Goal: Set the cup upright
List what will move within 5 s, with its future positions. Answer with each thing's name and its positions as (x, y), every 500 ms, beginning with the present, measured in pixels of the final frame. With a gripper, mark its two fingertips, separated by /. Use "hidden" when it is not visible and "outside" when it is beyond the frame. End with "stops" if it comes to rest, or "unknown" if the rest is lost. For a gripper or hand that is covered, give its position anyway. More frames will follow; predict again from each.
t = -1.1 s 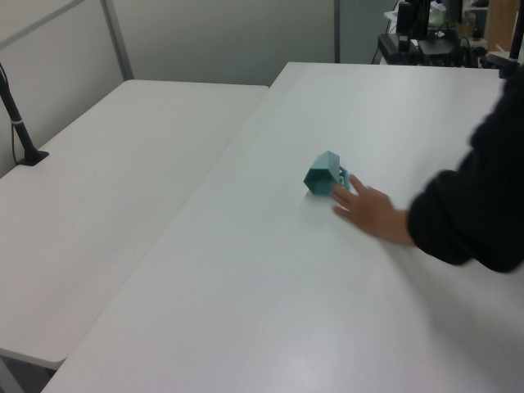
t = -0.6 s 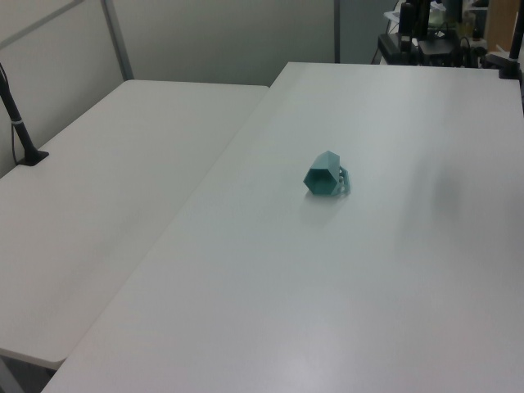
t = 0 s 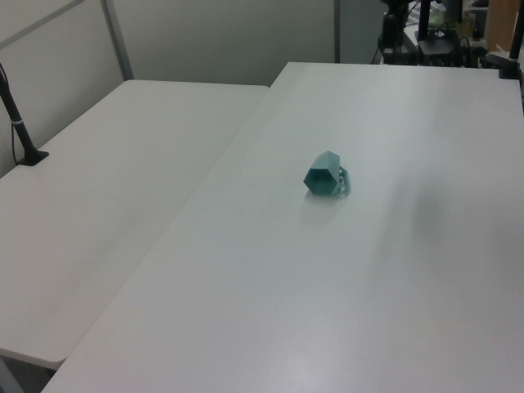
teal hexagonal cup: (325, 174) (325, 174) (325, 174) (325, 174) (325, 174) (325, 174) (325, 174) (325, 174) hidden (326, 157) (334, 129)
gripper: (396, 45)/(387, 61) (369, 66)/(358, 92) (349, 105)/(341, 142) (337, 133)/(331, 171) (328, 149)/(323, 185) (325, 145)/(320, 180) (329, 149)/(325, 179) (325, 155)/(322, 176) (322, 156)/(321, 161) (326, 148)/(326, 151) (341, 110)/(340, 111)

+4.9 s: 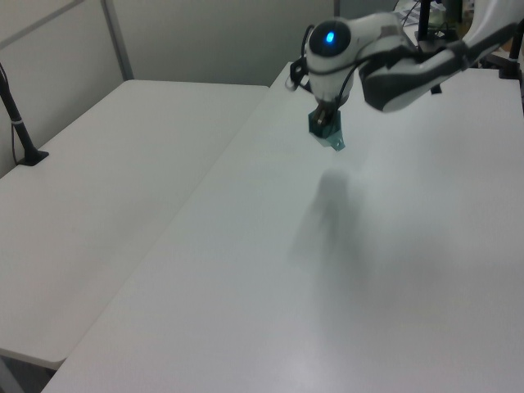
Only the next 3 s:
teal hexagonal cup: (327, 129) (362, 128) (392, 135) (394, 151) (392, 157) stops
gripper: (334, 113)/(333, 114) (369, 114)/(368, 115) (399, 122)/(399, 122) (403, 139)/(402, 139) (401, 145)/(400, 146) (402, 144)/(396, 147) (405, 105)/(383, 114)

